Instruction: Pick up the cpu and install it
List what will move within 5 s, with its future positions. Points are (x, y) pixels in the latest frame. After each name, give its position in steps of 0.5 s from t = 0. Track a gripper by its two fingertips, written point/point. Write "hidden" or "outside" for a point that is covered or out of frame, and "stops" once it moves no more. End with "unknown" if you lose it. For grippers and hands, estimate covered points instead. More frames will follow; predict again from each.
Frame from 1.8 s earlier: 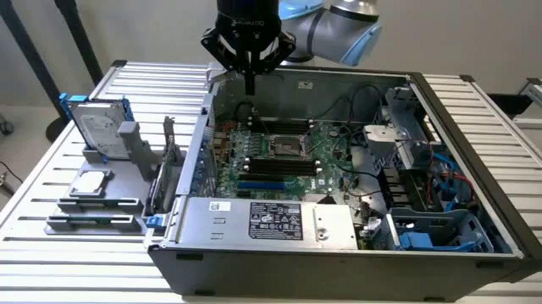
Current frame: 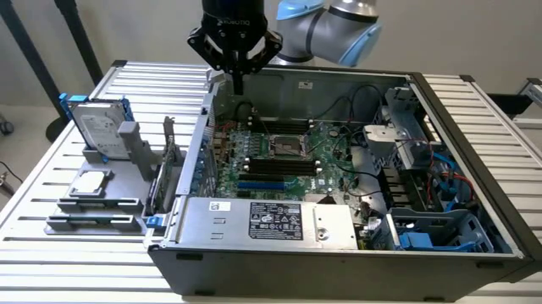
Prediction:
gripper: (240, 92)/(240, 92) (226, 92)/(226, 92) (212, 92)/(211, 92) (197, 93)/(197, 93) (183, 94)/(183, 94) (169, 96)/(168, 96) (154, 97)/(154, 97) (140, 99)/(140, 99) (127, 100)/(126, 100) (113, 102)/(112, 102) (99, 103)/(99, 103)

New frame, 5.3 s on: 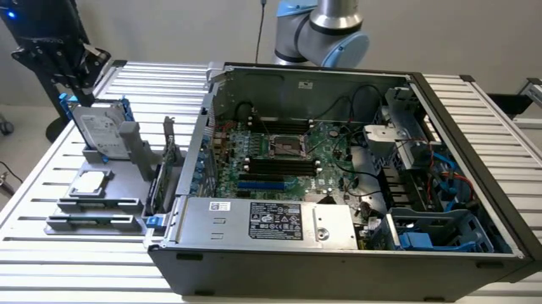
gripper: (91, 104)/(90, 104) (77, 105)/(76, 105) (67, 106)/(67, 106) (67, 106)/(67, 106) (67, 106)/(67, 106) (69, 106)/(65, 106) (75, 106)/(58, 105) (82, 109)/(54, 107) (84, 114)/(54, 112) (85, 119)/(54, 118) (85, 125)/(55, 123)

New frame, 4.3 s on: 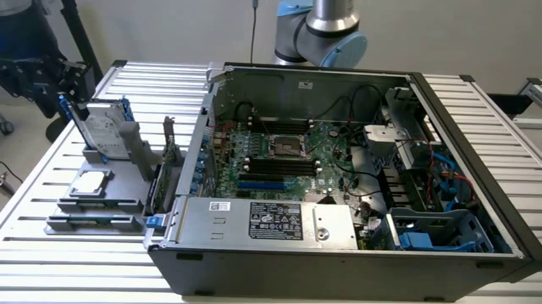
gripper: (85, 117)/(54, 115) (85, 123)/(54, 121) (86, 128)/(55, 127) (88, 133)/(57, 132) (89, 138)/(58, 137) (90, 143)/(59, 143) (90, 148)/(60, 148) (91, 153)/(60, 153) (91, 158)/(61, 158) (93, 161)/(63, 162) (95, 165)/(66, 165)

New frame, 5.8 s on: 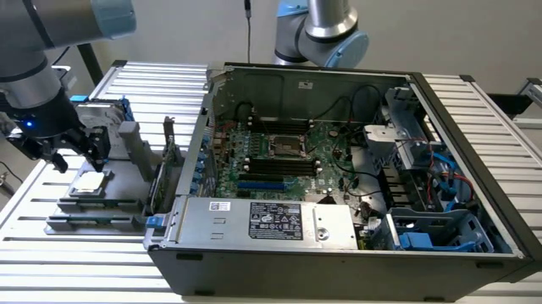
gripper: (100, 169)/(67, 170) (101, 173)/(69, 174) (103, 177)/(71, 177) (105, 180)/(73, 179) (105, 181)/(74, 180) (106, 181)/(75, 181) (106, 182)/(75, 181) (106, 182)/(76, 181) (106, 182)/(76, 182) stops

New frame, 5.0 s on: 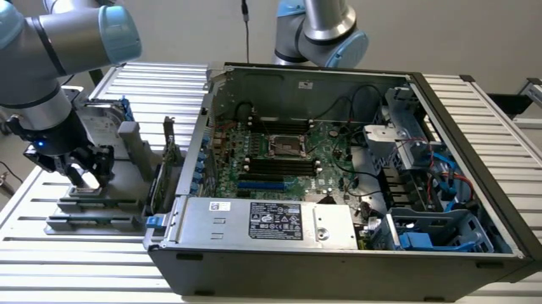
silver square CPU: (90, 182) (90, 182) (88, 180) (85, 176) (80, 168) (75, 160) (72, 152) (71, 143) (73, 134) (79, 125) (88, 114)
gripper: (103, 183)/(80, 182) (103, 183)/(80, 182) (103, 182)/(79, 181) (99, 177)/(75, 176) (94, 169)/(70, 168) (90, 161)/(64, 161) (88, 153)/(62, 152) (87, 144)/(60, 143) (89, 135)/(60, 134) (96, 126)/(67, 125) (105, 116)/(74, 114)

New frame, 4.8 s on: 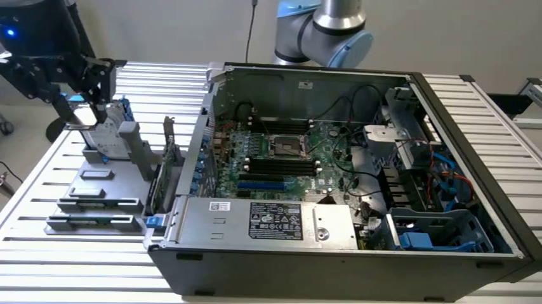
silver square CPU: (85, 118) (94, 107) (108, 101) (124, 97) (139, 97) (155, 98) (171, 98) (186, 99) (202, 100) (218, 101) (234, 102)
gripper: (101, 120)/(71, 119) (111, 109)/(79, 107) (125, 102)/(93, 100) (141, 99)/(110, 97) (157, 98)/(126, 96) (173, 98)/(142, 96) (188, 98)/(157, 97) (203, 99)/(173, 98) (218, 100)/(189, 99) (234, 102)/(204, 101) (249, 104)/(220, 102)

